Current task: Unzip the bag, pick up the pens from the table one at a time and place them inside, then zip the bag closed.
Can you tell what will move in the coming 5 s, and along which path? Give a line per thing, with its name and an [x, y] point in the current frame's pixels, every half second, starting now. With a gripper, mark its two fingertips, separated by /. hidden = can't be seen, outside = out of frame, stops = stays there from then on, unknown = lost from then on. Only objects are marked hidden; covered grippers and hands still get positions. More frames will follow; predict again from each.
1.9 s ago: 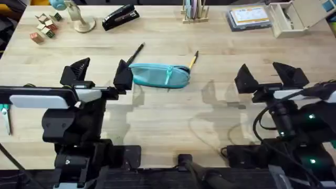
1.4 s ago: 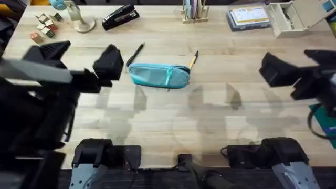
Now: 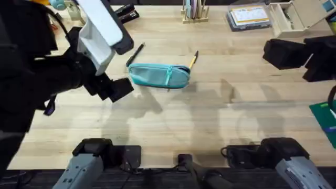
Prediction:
robot's left gripper: [110, 50]/[130, 77] [119, 52]/[130, 75] [129, 52]/[138, 73] [134, 55]/[142, 74] [138, 65]/[138, 65] stops
robot's right gripper: [270, 40]/[307, 37] [270, 40]/[307, 37] [270, 38]/[308, 36] [271, 38]/[308, 36] [271, 38]/[308, 36] [258, 40]/[285, 45] [210, 56]/[232, 54] [165, 66]/[188, 63] [150, 64]/[177, 63] [151, 66]/[177, 70] [154, 66]/[175, 69]

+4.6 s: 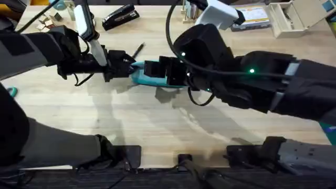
robot's left gripper: [138, 65]/[138, 65] [138, 64]/[138, 64] [138, 64]/[138, 64] [138, 64]/[138, 64] [138, 64]/[138, 65] [138, 64]/[138, 64] [138, 65]/[138, 65] [137, 64]/[137, 64] [137, 64]/[137, 64] [134, 54]/[142, 74] [132, 52]/[140, 73]
robot's right gripper: [153, 68]/[179, 70] [157, 64]/[176, 67] [169, 65]/[171, 65] [170, 64]/[170, 64] [162, 63]/[162, 63] [152, 59]/[152, 59] [137, 61]/[137, 61] [128, 60]/[130, 61] [128, 49]/[156, 47] [149, 49]/[177, 41] [153, 45]/[182, 32]

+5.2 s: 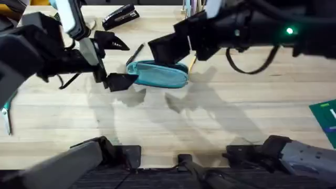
robot's left gripper: [129, 50]/[139, 74] [123, 59]/[137, 92] [123, 66]/[138, 98] stops
robot's right gripper: [154, 46]/[182, 31] [158, 48]/[167, 37] [163, 52]/[163, 52] [161, 68]/[161, 68] [160, 78]/[161, 68] [159, 83]/[163, 61] [164, 67]/[172, 34] [198, 18]/[226, 15] [209, 2]/[231, 23] [196, 30]/[217, 45] [186, 46]/[207, 55]

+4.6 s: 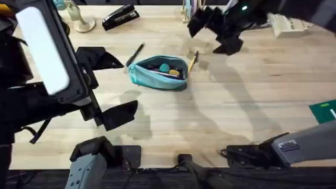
yellow pen with black cap: [192, 62] [192, 62] [192, 62] [191, 62] [193, 50] [207, 31] [205, 23] [179, 41] [161, 66] [161, 75] [162, 77]
robot's right gripper: [195, 35]/[215, 49] [183, 46]/[204, 55] [183, 49]/[202, 59] [194, 55]/[194, 55] [198, 42]/[198, 42] [218, 5]/[218, 5] outside [174, 32]/[174, 32] [154, 62]/[154, 62] [157, 76]/[157, 76] [158, 81]/[159, 56]

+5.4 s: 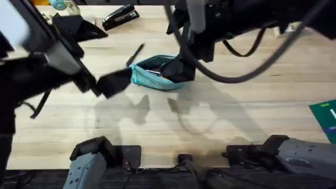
black pen: [135, 55] [135, 55] [135, 55] [135, 55] [135, 55] [133, 54] [136, 50] [153, 48] [171, 70] [163, 71] [160, 70]
robot's left gripper: [108, 36]/[131, 66] [102, 32]/[124, 40] [123, 45]/[141, 49] [126, 52]/[144, 55] [126, 52]/[144, 56] [134, 53]/[134, 54] [136, 47]/[136, 47] [158, 43]/[158, 43] [171, 67]/[171, 67] [162, 72]/[162, 72] [153, 60]/[170, 76]
robot's right gripper: [158, 67]/[166, 33] [159, 65]/[167, 30] [162, 60]/[171, 25] [162, 60]/[172, 25] [162, 60]/[172, 25] [162, 60]/[172, 25] [163, 60]/[173, 24] [200, 71]/[214, 24] [238, 92]/[257, 40] [238, 91]/[258, 39] [229, 90]/[246, 40]

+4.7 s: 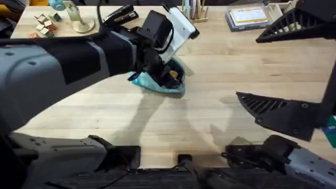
robot's left gripper: [154, 63]/[169, 79] [148, 49]/[168, 67] [96, 51]/[123, 78] [72, 53]/[104, 77] [67, 57]/[98, 82] [59, 53]/[88, 75] [95, 63]/[109, 82] [101, 68]/[113, 86] [100, 72]/[112, 90] [103, 74]/[113, 95] [104, 74]/[113, 95]
robot's right gripper: [238, 91]/[257, 39] [228, 90]/[244, 41] [220, 84]/[236, 34] [207, 83]/[220, 40] [206, 83]/[218, 41] [206, 83]/[218, 41] [186, 75]/[200, 36] [124, 77]/[152, 61] [111, 78]/[145, 82] [113, 69]/[143, 77] [109, 59]/[138, 69]

